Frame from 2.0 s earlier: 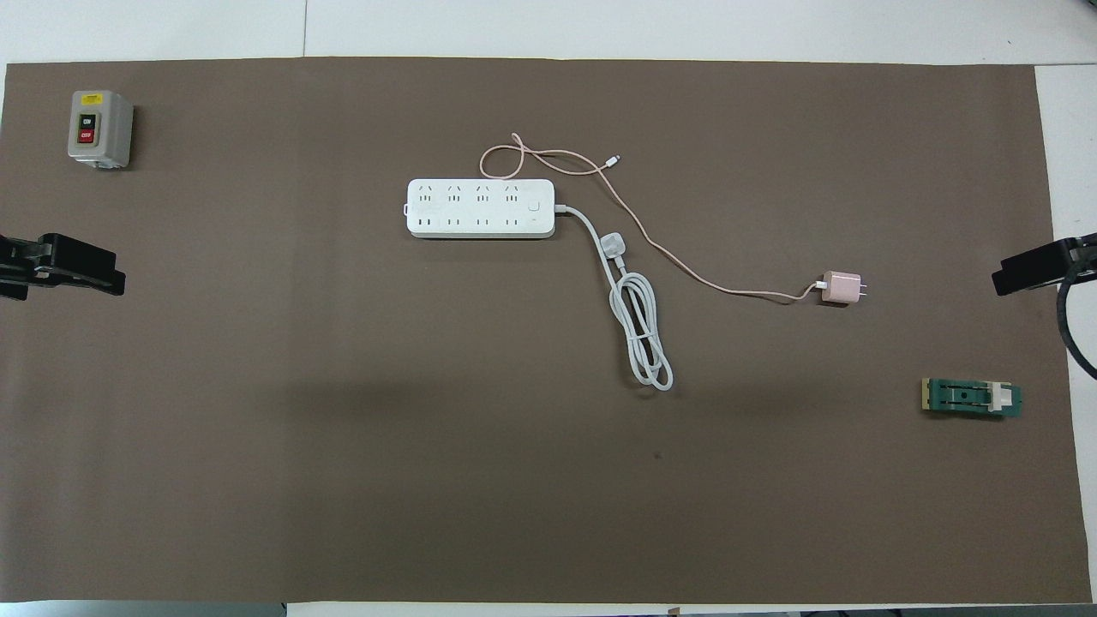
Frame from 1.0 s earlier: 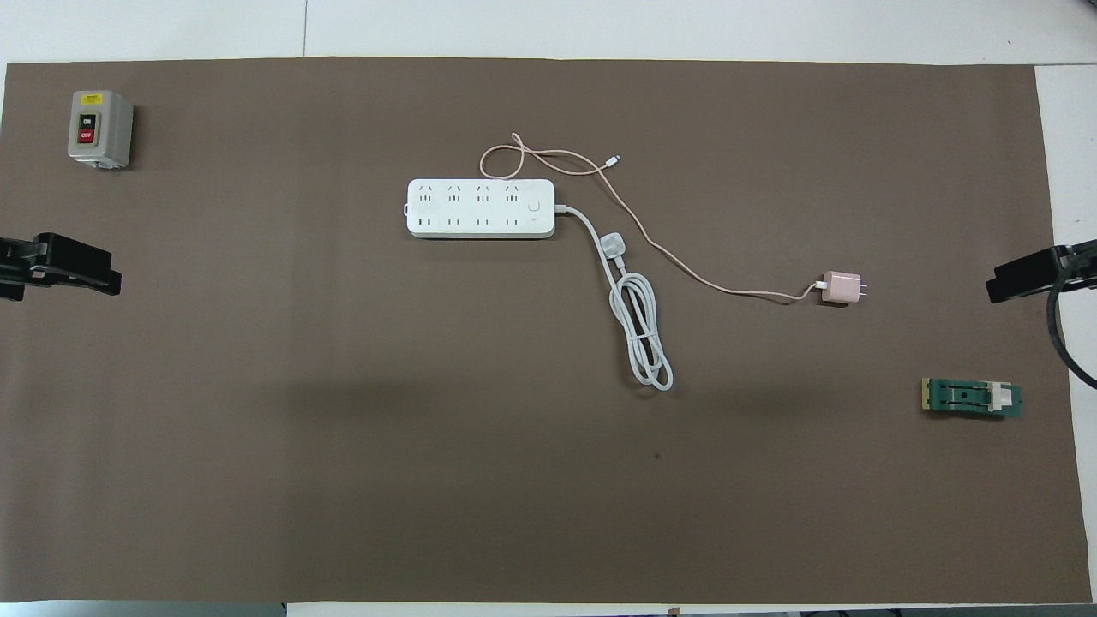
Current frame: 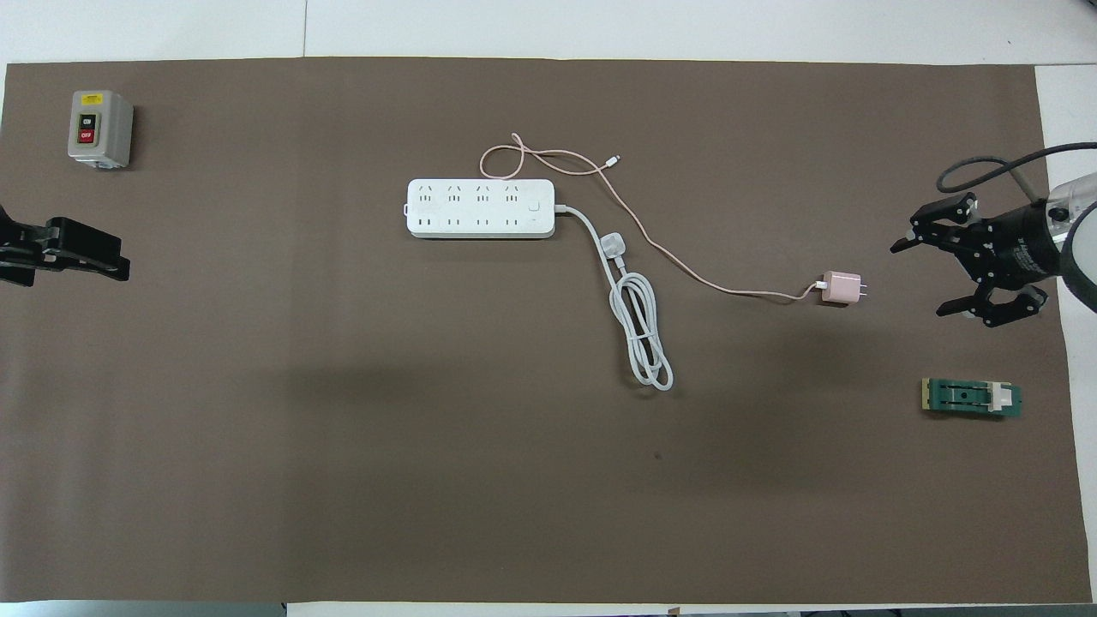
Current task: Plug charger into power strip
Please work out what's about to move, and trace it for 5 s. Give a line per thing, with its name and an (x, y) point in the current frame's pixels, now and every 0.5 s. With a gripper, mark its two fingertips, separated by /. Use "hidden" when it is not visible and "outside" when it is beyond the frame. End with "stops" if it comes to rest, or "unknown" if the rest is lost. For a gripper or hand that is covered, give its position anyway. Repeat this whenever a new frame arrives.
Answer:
pink charger with cable: (840, 288) (840, 288) (840, 288) (840, 288) (840, 288) (835, 289) (831, 289) (804, 259) (714, 242) (578, 242) (543, 222)
robot's left gripper: (125, 261)/(37, 267) (210, 254)/(132, 256) (311, 238)/(258, 248) (351, 181)/(333, 213) (383, 159)/(383, 196) (391, 156)/(392, 193) (409, 135)/(414, 178) (477, 121)/(483, 159) (490, 119)/(496, 149) (500, 137)/(506, 162) (493, 164)/(500, 185)
robot's right gripper: (919, 301)/(888, 237) (875, 310)/(862, 248) (860, 321)/(847, 263) (857, 315)/(845, 257) (849, 316)/(838, 261) (839, 304)/(833, 275) (826, 292)/(818, 263) (760, 266)/(750, 233) (665, 261)/(656, 225) (588, 260)/(578, 222) (542, 236)/(533, 200)

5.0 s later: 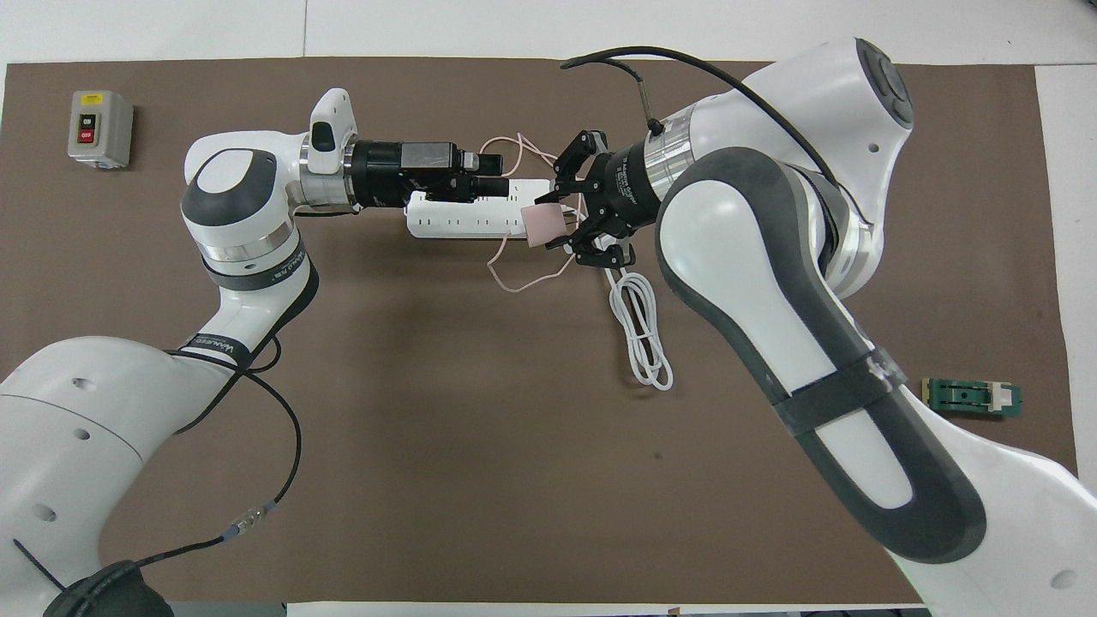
pink charger with cable: (543, 223) (525, 203) (514, 189) (506, 184) (496, 180) stops
robot's left gripper: (493, 164)/(501, 185) (480, 174)/(488, 195) (476, 173)/(485, 194) (477, 174)/(485, 195) (478, 177)/(487, 198) (473, 164)/(482, 186) (465, 180)/(475, 202) (460, 182)/(468, 205) (453, 167)/(464, 194) (468, 163)/(474, 190) (467, 154)/(473, 181)
robot's right gripper: (543, 237)/(533, 200) (531, 210)/(522, 174) (521, 209)/(513, 174) (511, 198)/(504, 161) (499, 199)/(492, 161) stops

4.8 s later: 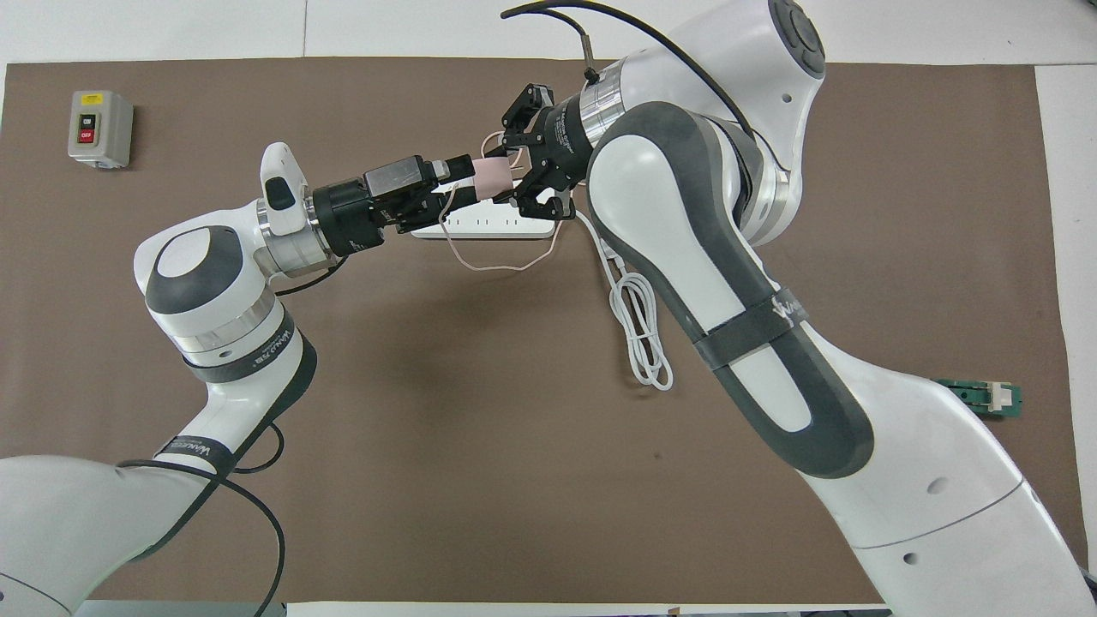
pink charger with cable: (490, 178) (490, 178) (490, 178) (491, 178) (492, 178) (491, 179) (488, 182) (440, 200) (308, 230) (213, 252) (173, 255)
robot's left gripper: (468, 158)/(474, 185) (468, 153)/(474, 180) (468, 153)/(474, 181) (474, 147)/(479, 175) (490, 157)/(490, 175) (474, 165)/(475, 175) (475, 166)/(475, 176) (428, 193)/(425, 203) (292, 212)/(278, 223) (220, 238)/(199, 246) (174, 237)/(149, 244)
robot's right gripper: (500, 196)/(493, 159) (500, 196)/(493, 159) (500, 196)/(493, 159) (500, 196)/(493, 159) (500, 196)/(493, 159) (496, 198)/(489, 161) (498, 198)/(491, 156) (533, 191)/(523, 115) (623, 158)/(617, 77) (717, 173)/(697, 92) (820, 201)/(770, 137)

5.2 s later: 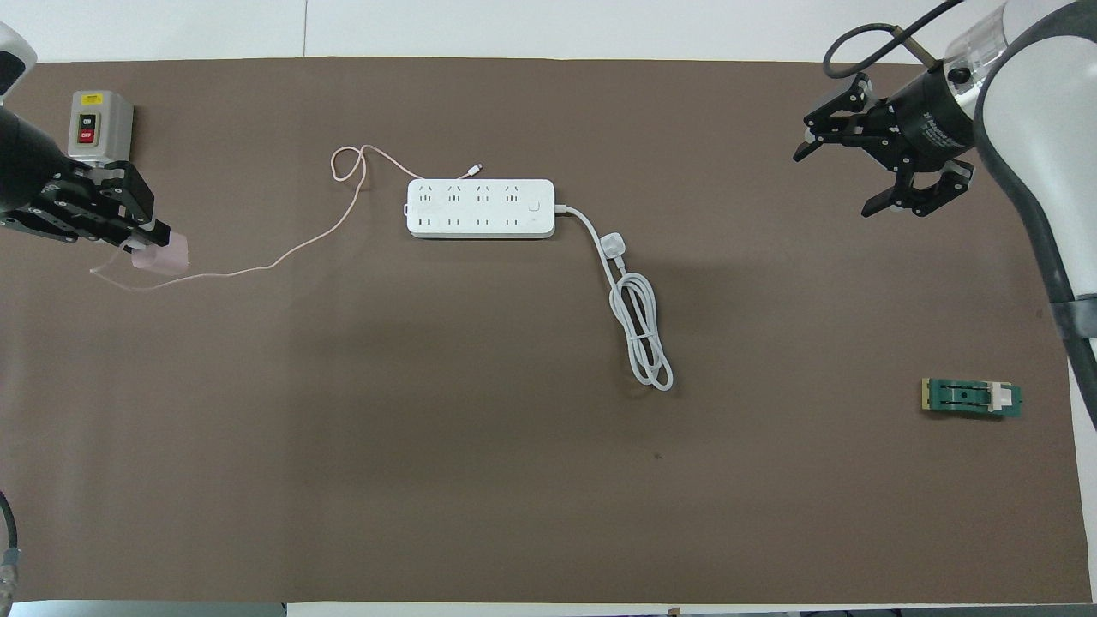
pink charger with cable: (159, 254) (146, 249) (99, 238) (79, 233) (79, 227) (151, 212) (253, 180) (286, 169) (348, 177) (384, 175) (397, 188)
robot's left gripper: (163, 237)/(138, 244) (139, 232)/(111, 239) (99, 222)/(72, 230) (80, 216)/(52, 223) (76, 209)/(50, 225) (148, 193)/(130, 215) (252, 165)/(242, 189) (299, 152)/(294, 176) (368, 164)/(364, 187) (388, 160)/(386, 182) (397, 181)/(396, 203)
robot's right gripper: (858, 205)/(797, 153) (963, 191)/(881, 184) (1048, 207)/(956, 219) (1076, 298)/(983, 311) (1082, 282)/(989, 294) stops

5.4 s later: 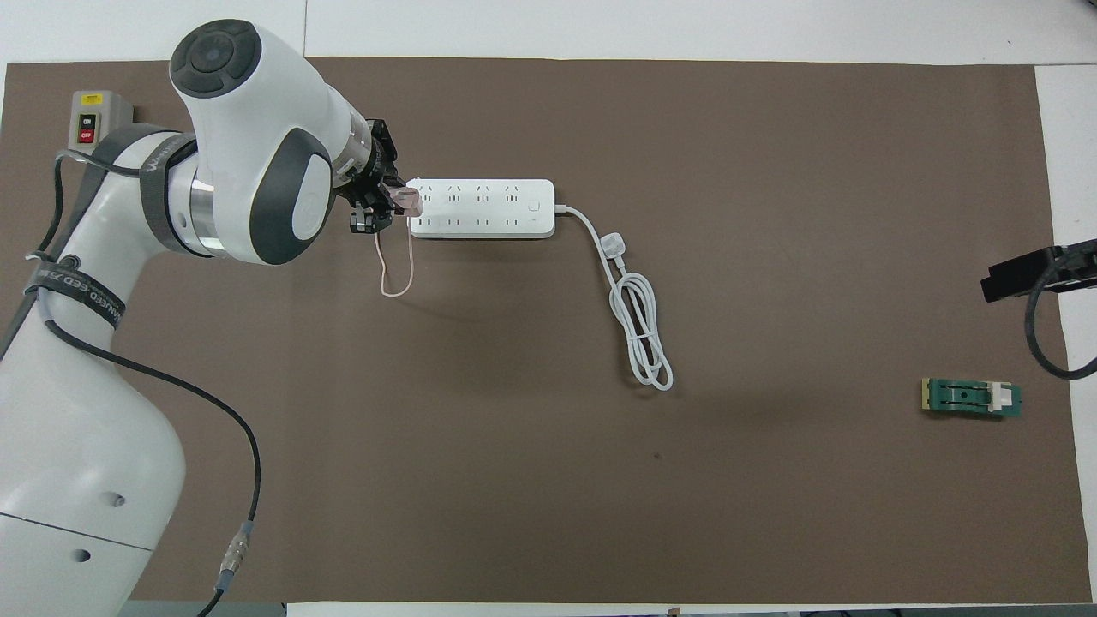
pink charger with cable: (405, 201) (410, 203) (413, 204) (407, 203) (410, 206) (413, 210) (417, 214) stops

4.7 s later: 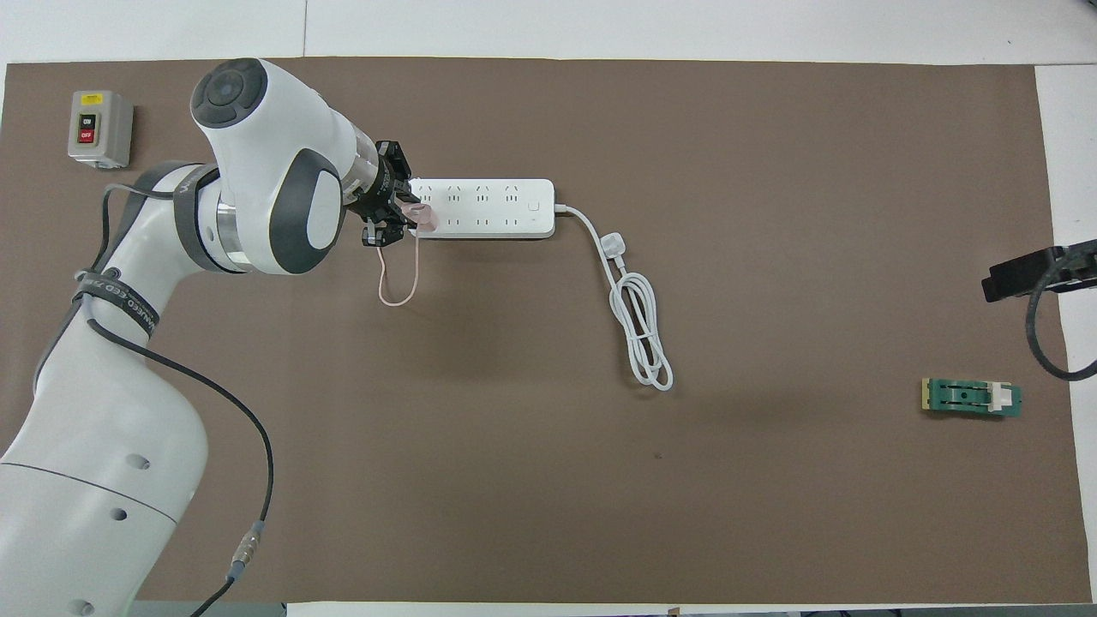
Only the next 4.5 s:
robot's left gripper: (414, 202)/(411, 223) (413, 202)/(413, 223) (414, 203)/(414, 224) (415, 204)/(415, 225) (412, 202)/(412, 226) (315, 135)/(319, 205) (239, 135)/(213, 205) (164, 183)/(99, 238) (182, 206)/(106, 242) (192, 224)/(112, 239)

